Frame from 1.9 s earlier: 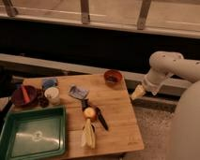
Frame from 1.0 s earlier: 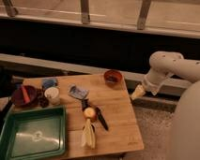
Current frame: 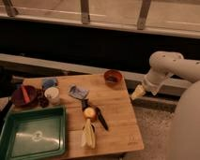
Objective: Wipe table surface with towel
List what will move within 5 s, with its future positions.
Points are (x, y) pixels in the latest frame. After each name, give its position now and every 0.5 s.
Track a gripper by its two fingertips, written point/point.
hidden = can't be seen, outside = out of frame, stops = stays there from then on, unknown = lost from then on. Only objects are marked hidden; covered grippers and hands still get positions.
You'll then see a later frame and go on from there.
robot's right gripper: (135, 97)/(153, 93) (135, 94)/(154, 89) (120, 87)/(137, 78) (104, 82)/(120, 71) (104, 82)/(120, 72) (90, 83)/(104, 73) (77, 86)/(90, 75) (76, 87)/(89, 76) (75, 90)/(88, 80) (71, 90)/(82, 80) (71, 93)/(82, 85)

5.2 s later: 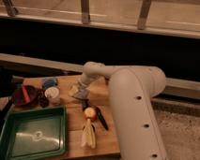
blue-gray towel: (79, 92) (80, 93) (80, 93) (86, 92) (85, 88) (81, 88) (79, 93) (82, 90) (82, 86) (79, 86) (74, 92)
robot's right gripper: (72, 94)/(82, 86) (75, 92)/(78, 89) (78, 91)/(79, 90) (88, 89)/(89, 89) (87, 81)/(88, 80) (78, 83)/(79, 82) (80, 91)/(80, 90) (86, 85)/(87, 84) (86, 76)/(87, 75) (78, 79)/(78, 78) (74, 88)/(74, 87)

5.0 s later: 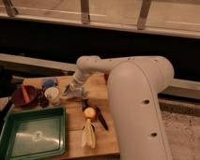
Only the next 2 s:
blue-gray towel: (74, 92) (80, 91) (85, 85) (81, 85) (77, 91)
robot's right gripper: (74, 88)/(74, 87) (82, 86)/(82, 85) (87, 76)/(88, 76) (81, 78)/(82, 77) (77, 88)/(77, 87)

